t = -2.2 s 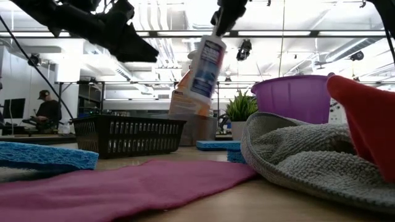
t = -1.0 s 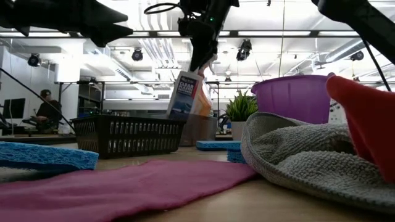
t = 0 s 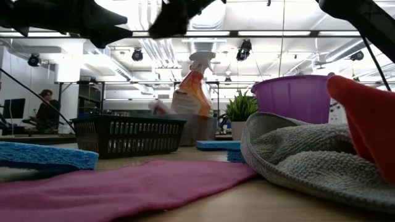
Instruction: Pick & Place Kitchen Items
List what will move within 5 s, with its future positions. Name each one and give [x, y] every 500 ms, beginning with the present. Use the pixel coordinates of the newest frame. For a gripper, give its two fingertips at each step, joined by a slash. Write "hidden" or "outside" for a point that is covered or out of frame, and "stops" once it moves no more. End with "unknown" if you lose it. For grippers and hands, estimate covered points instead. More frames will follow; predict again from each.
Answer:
gray cloth: [322, 159] [322, 159] [322, 159] [322, 159] [322, 159] [322, 159] [322, 159] [320, 148] [317, 134] [314, 120] [274, 99]
red cloth: [373, 126] [373, 126] [373, 126] [373, 126] [373, 126] [373, 126] [373, 126] [379, 126] [385, 125] [391, 124] [352, 145]
blue sponge: [262, 155] [262, 155] [262, 155] [262, 155] [262, 155] [262, 155] [262, 155] [261, 156] [260, 157] [258, 157] [209, 147]
robot's left gripper: [133, 34]/[127, 22] [127, 30]/[121, 18] [125, 34]/[119, 22] [134, 46]/[130, 36] [149, 61]/[145, 53] stops
robot's right gripper: [148, 30]/[152, 37] outside outside outside outside [257, 35]/[246, 55] [281, 103]/[263, 110] [286, 139]/[266, 137] [282, 131]/[280, 131] [253, 67]/[253, 67] outside

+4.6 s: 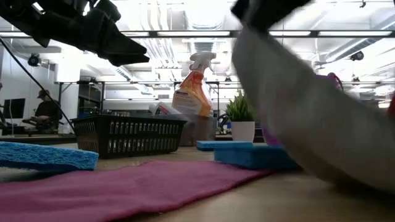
gray cloth: [314, 117] [264, 94] [238, 76] [263, 51] [293, 24] [290, 29] [287, 34] [292, 59] [291, 85] [291, 104] [291, 108]
red cloth: [393, 123] [342, 150] [310, 173] [309, 183] stops
blue sponge: [258, 157] [196, 145] [156, 144] [151, 154] stops
robot's right gripper: [242, 42]/[242, 42] outside outside outside outside outside outside [280, 4]/[280, 4] [285, 57]/[285, 57] [290, 96]/[290, 96] [288, 91]/[287, 91]

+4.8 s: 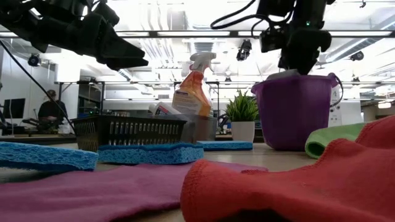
green cloth: [361, 139] [361, 139] [361, 139] [361, 139] [361, 139] [361, 139] [361, 139] [358, 140] [352, 127] [343, 94] [333, 60]
robot's right gripper: [289, 95]/[289, 95] [289, 87]/[286, 89] [276, 38]/[276, 46] [293, 36]/[289, 48] [343, 19]/[322, 43] outside outside outside outside outside outside

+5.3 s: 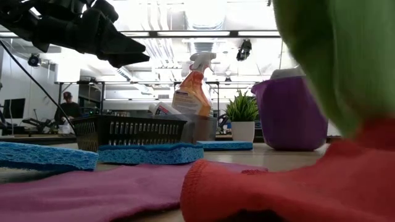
green cloth: [346, 49] [324, 43] [306, 39] [291, 38] [275, 36] [277, 52] [284, 73] [291, 93] [288, 92] [285, 88] [286, 88]
robot's right gripper: outside outside outside outside outside [283, 6]/[283, 6] [290, 61]/[290, 61] [293, 104]/[293, 104] [281, 89]/[279, 89] [285, 56]/[279, 61] outside/[243, 15]

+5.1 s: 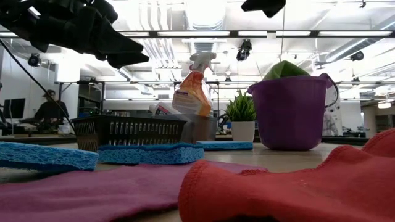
green cloth: [286, 88] [286, 88] [286, 88] [286, 88] [286, 88] [286, 88] [286, 88] [286, 88] [286, 91] [285, 98] [285, 100]
red cloth: [307, 186] [306, 187] [306, 188] [306, 187] [310, 184] [306, 160] [291, 103] [276, 45] [272, 31] [286, 81] [290, 81]
robot's right gripper: outside/[244, 10] [348, 20]/[300, 65] outside/[377, 130] outside/[336, 141] [392, 163]/[375, 157] [318, 72]/[318, 72] outside outside [283, 19]/[283, 19] [289, 75]/[289, 75] [285, 76]/[285, 76]

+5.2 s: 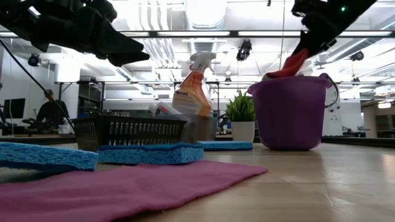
red cloth: [290, 76] [293, 85] [290, 91] stops
pink cloth: [117, 190] [117, 190] [117, 190] [117, 190] [117, 190] [117, 190] [129, 180] [148, 164] [176, 139] [232, 85] [238, 88]
blue sponge: [151, 154] [151, 154] [151, 154] [151, 154] [151, 154] [151, 154] hidden hidden hidden [162, 157] [162, 157]
blue sponge: [44, 157] [44, 157] [44, 157] [44, 157] [44, 157] [44, 157] [45, 158] [46, 161] [48, 163] [53, 163] [53, 163]
robot's left gripper: [150, 57]/[143, 48] [150, 56]/[143, 48] [150, 55]/[142, 44] [124, 34]/[86, 5] [127, 64]/[68, 41] [154, 95]/[62, 82] [149, 171]/[62, 190] [150, 176]/[122, 187] [185, 107]/[185, 108] [229, 68]/[229, 68] [235, 71]/[235, 71]
robot's right gripper: [286, 67]/[286, 67] [285, 62]/[290, 62] [270, 21]/[273, 31] [280, 5]/[276, 19] outside/[272, 15] [275, 0]/[272, 15] [276, 5]/[272, 20] [277, 6]/[272, 21] [280, 5]/[273, 21] [290, 7]/[275, 26] [253, 57]/[246, 61]

